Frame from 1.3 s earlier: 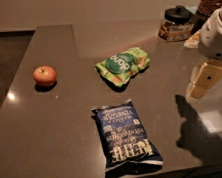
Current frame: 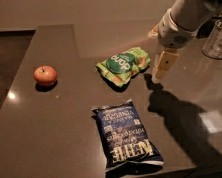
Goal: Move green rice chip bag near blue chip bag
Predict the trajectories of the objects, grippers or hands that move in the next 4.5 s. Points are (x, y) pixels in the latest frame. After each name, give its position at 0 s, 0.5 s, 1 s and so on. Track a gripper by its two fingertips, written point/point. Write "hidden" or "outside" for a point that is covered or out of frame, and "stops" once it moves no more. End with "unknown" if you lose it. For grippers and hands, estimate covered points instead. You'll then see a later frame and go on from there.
green rice chip bag: (122, 66) (122, 66) (122, 66) (122, 66) (122, 65) (126, 67) (130, 69) (134, 70) (138, 73) (141, 87)
robot gripper: (155, 81)/(149, 36) (143, 76)/(133, 36) (137, 76)/(126, 40) (134, 74)/(124, 47) (131, 71)/(123, 54) (132, 65)/(127, 56) (135, 63)/(131, 56) (140, 64)/(136, 56) (143, 67)/(138, 59) (146, 77)/(137, 60)

